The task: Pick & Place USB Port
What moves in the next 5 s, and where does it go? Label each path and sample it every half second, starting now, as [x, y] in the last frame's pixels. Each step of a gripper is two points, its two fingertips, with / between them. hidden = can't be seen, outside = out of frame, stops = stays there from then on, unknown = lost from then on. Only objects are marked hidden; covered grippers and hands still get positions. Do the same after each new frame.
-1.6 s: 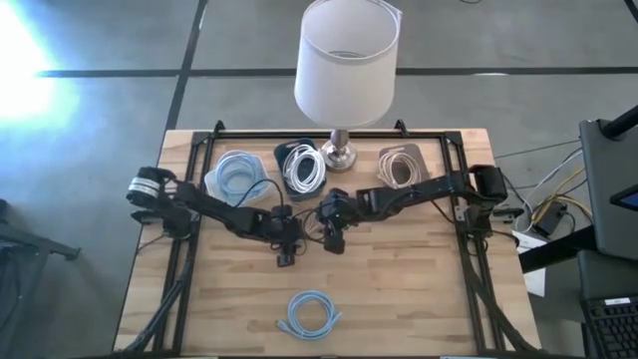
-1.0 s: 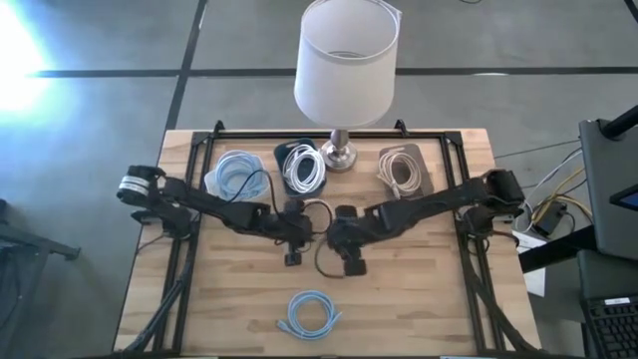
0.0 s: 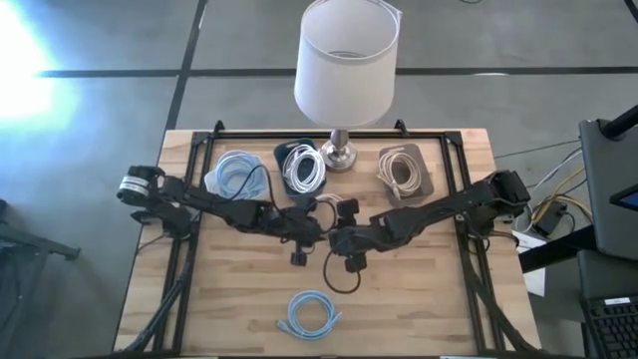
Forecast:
beige coiled cable: [325, 212] [332, 216] [343, 214] [372, 194] [401, 175] [412, 169] [410, 172] [408, 176] stops
robot's left gripper: [326, 234]/[326, 237] [329, 236]/[329, 240] [331, 233]/[329, 242] [330, 232]/[328, 242] [329, 232]/[328, 242] [330, 232]/[328, 241] [330, 232]/[328, 241] [328, 235]/[326, 244] [318, 266]/[315, 275] [318, 293]/[314, 300] [322, 284]/[318, 295]
robot's right gripper: [333, 237]/[332, 228] [335, 239]/[334, 235] [345, 239]/[346, 236] [367, 219]/[368, 216] [404, 173]/[407, 172] [401, 176]/[404, 176] [397, 179]/[403, 177] [382, 177]/[390, 173] [362, 186]/[368, 181] [362, 206]/[367, 201] [365, 223]/[369, 218]

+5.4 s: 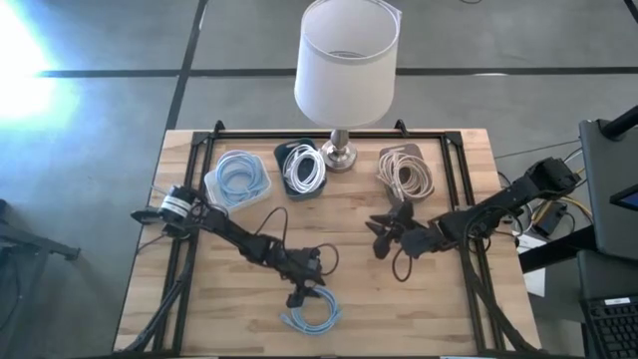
blue coiled cable: [312, 310] [314, 288] [284, 217] [269, 200] [253, 183] [243, 173] stops
robot's left gripper: [322, 285]/[319, 296] [323, 270]/[323, 272] [280, 200]/[282, 202] [233, 155]/[235, 157] [223, 158]/[229, 161] [235, 157]/[247, 165] [269, 171]/[276, 179] [266, 185]/[272, 193] [255, 190]/[260, 199] [247, 187]/[252, 196] [246, 193]/[250, 201]
robot's right gripper: [366, 222]/[369, 218] [360, 221]/[363, 216] [361, 221]/[363, 217] [361, 221]/[363, 219] [361, 221]/[363, 218] [361, 221]/[363, 219] [362, 220]/[363, 218] [361, 222]/[362, 220] [364, 223]/[365, 220] [388, 213]/[388, 209] [397, 207]/[397, 204]

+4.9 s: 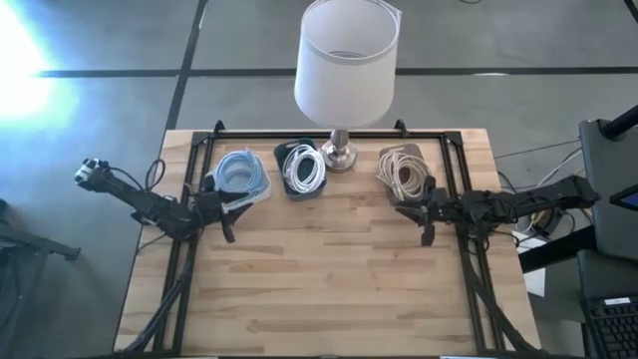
robot's left gripper: [247, 192]/[251, 201] [241, 190]/[245, 199] [242, 190]/[245, 199] [242, 180]/[246, 189] [251, 195]/[253, 204] stops

